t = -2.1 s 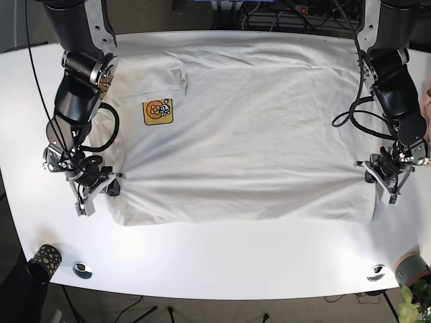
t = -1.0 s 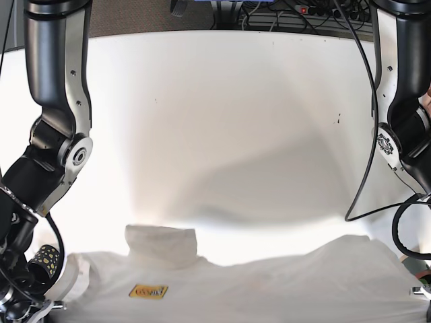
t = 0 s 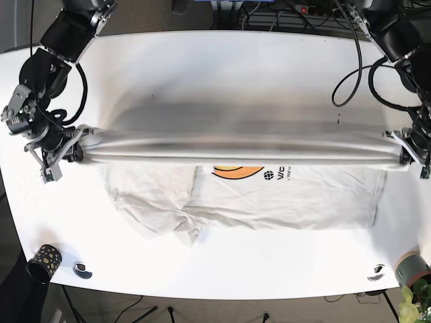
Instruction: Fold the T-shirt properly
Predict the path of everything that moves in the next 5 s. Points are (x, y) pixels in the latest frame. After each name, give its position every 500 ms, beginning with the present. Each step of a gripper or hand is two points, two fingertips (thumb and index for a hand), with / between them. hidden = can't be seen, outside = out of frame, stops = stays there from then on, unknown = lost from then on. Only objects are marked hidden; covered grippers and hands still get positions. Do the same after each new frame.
white printed T-shirt: (241, 178) (240, 155) (240, 136) (240, 136) (240, 135) (241, 132) (243, 129) stops
robot's left gripper: (408, 168)/(408, 168) (405, 119)/(404, 119) (421, 102)/(396, 95) (418, 140)/(391, 131) (394, 109)/(370, 99) (401, 93)/(377, 85) (403, 95)/(378, 85) (413, 139)/(386, 130) (416, 152)/(388, 143) (416, 149)/(388, 140) (421, 169)/(395, 168)
robot's right gripper: (76, 160)/(73, 160) (83, 111)/(80, 112) (88, 75)/(60, 80) (114, 94)/(84, 103) (132, 85)/(103, 94) (114, 73)/(93, 79) (99, 82)/(76, 89) (112, 141)/(90, 148) (114, 197)/(94, 199) (124, 190)/(106, 189) (144, 192)/(126, 191)

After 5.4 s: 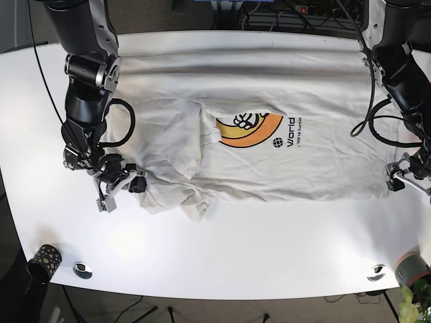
white printed T-shirt: (244, 127) (244, 127) (244, 127) (244, 128) (248, 144) (249, 148) (256, 135) (256, 135) (256, 135) (256, 137) (256, 139)
robot's left gripper: (419, 182)/(395, 189) (400, 179)/(377, 185) (392, 183)/(369, 187) (376, 185)/(375, 185) (392, 207)/(391, 207) (394, 206)/(393, 206) (405, 177)/(404, 177) (403, 170)/(402, 169) stops
robot's right gripper: (141, 189)/(138, 189) (140, 188)/(137, 188) (141, 188)/(137, 188) (137, 201)/(134, 201) (123, 213)/(120, 213) (107, 213)/(104, 214) (83, 182)/(82, 183) (116, 182)/(94, 187) (145, 208)/(119, 208) (166, 200)/(142, 199) (157, 196)/(154, 195)

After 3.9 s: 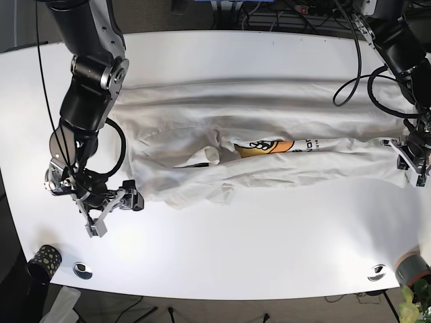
white printed T-shirt: (256, 135) (256, 137) (256, 138) (256, 141) (255, 144) (255, 141) (255, 132) (255, 124) (252, 121) stops
robot's left gripper: (402, 170)/(402, 170) (402, 169)/(401, 169) (403, 170)/(402, 170) (402, 183)/(402, 183) (401, 193)/(400, 193) (407, 178)/(406, 178) (403, 166)/(402, 166) (404, 140)/(403, 140) (410, 125)/(392, 120) (414, 140)/(390, 134) (389, 120)/(367, 113)
robot's right gripper: (138, 209)/(111, 211) (163, 201)/(138, 200) (158, 195)/(152, 195) (142, 208)/(141, 208) (113, 209)/(111, 209) (110, 183)/(109, 183) (112, 167)/(110, 168) (110, 147)/(108, 148) (120, 118)/(96, 124) (131, 127)/(104, 135) (160, 123)/(135, 130)

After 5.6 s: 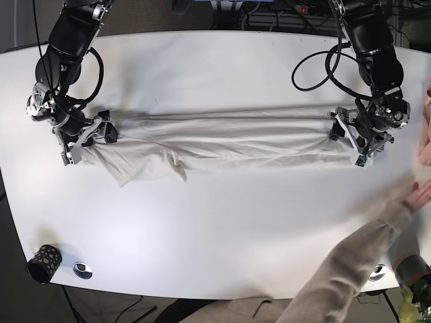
white printed T-shirt: (226, 141) (224, 140) (224, 139) (225, 138) (226, 137) (226, 137) (224, 137) (219, 142) (217, 144) (217, 144) (214, 147)
pink garment: (428, 128) (419, 127) hidden hidden hidden hidden hidden hidden hidden hidden hidden
human right hand: (416, 183)/(430, 180) (409, 158)/(420, 154) outside outside outside outside outside outside outside outside outside
robot's left gripper: (355, 146)/(334, 137) (353, 146)/(332, 137) (353, 146)/(332, 136) (354, 145)/(333, 136) (358, 142)/(338, 132) (360, 144)/(339, 134) (363, 145)/(342, 135) (397, 161)/(370, 158) (384, 136)/(359, 137) (353, 139)/(340, 140) (357, 139)/(354, 139)
robot's right gripper: (111, 141)/(89, 143) (114, 180)/(92, 183) (138, 177)/(118, 178) (116, 187)/(115, 187) (106, 159)/(102, 160) (115, 149)/(89, 154) (133, 130)/(110, 134) (120, 140)/(98, 142) (124, 141)/(102, 143) stops

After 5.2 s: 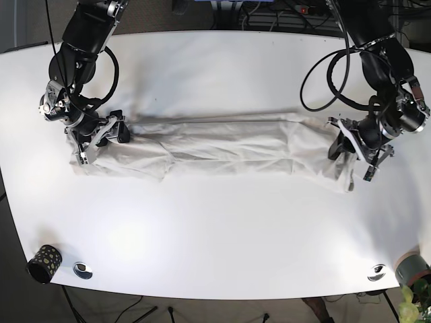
white printed T-shirt: (212, 149) (182, 149) (176, 149) (173, 148) (173, 148) (173, 148) (172, 148) (171, 148) (168, 148) (165, 148) (164, 148)
robot's left gripper: (340, 159)/(336, 158) (263, 166)/(259, 164) (251, 164)/(243, 159) (226, 165)/(205, 146) (205, 183)/(176, 157) (273, 175)/(253, 165) (274, 161)/(267, 155) (272, 155)/(264, 150) (258, 152)/(250, 146) (260, 153)/(251, 147) (261, 170)/(252, 162)
robot's right gripper: (124, 141)/(104, 143) (129, 145)/(109, 147) (127, 146)/(107, 149) (127, 145)/(107, 147) (125, 149)/(104, 152) (142, 161)/(120, 169) (228, 159)/(207, 174) (259, 138)/(241, 151) (213, 138)/(196, 152) (169, 162)/(149, 175) (174, 165)/(154, 177)

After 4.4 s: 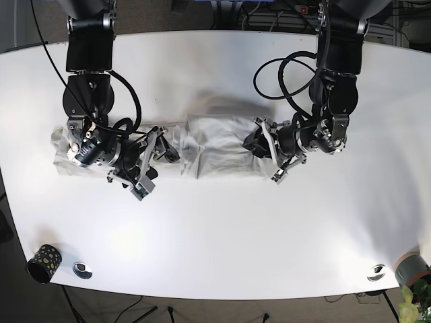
white printed T-shirt: (166, 148) (164, 148) (163, 148) (163, 149) (163, 149) (163, 149) (163, 149) (172, 150) (192, 151) (207, 151) (211, 152)
robot's left gripper: (259, 153)/(250, 147) (258, 173)/(249, 165) (263, 168)/(255, 161) (261, 171)/(253, 166) (263, 172)/(254, 166) (277, 191)/(268, 186) (264, 184)/(255, 178) (242, 156)/(234, 150) (279, 159)/(271, 152) (300, 171)/(291, 164) (311, 175)/(302, 170)
robot's right gripper: (173, 158)/(154, 172) (151, 169)/(131, 178) (222, 158)/(203, 175) (202, 157)/(184, 169) (145, 173)/(125, 180) (63, 179)/(45, 174) (49, 172)/(30, 154) (50, 172)/(31, 155) (64, 160)/(46, 145) (89, 152)/(72, 137) (120, 158)/(101, 146)

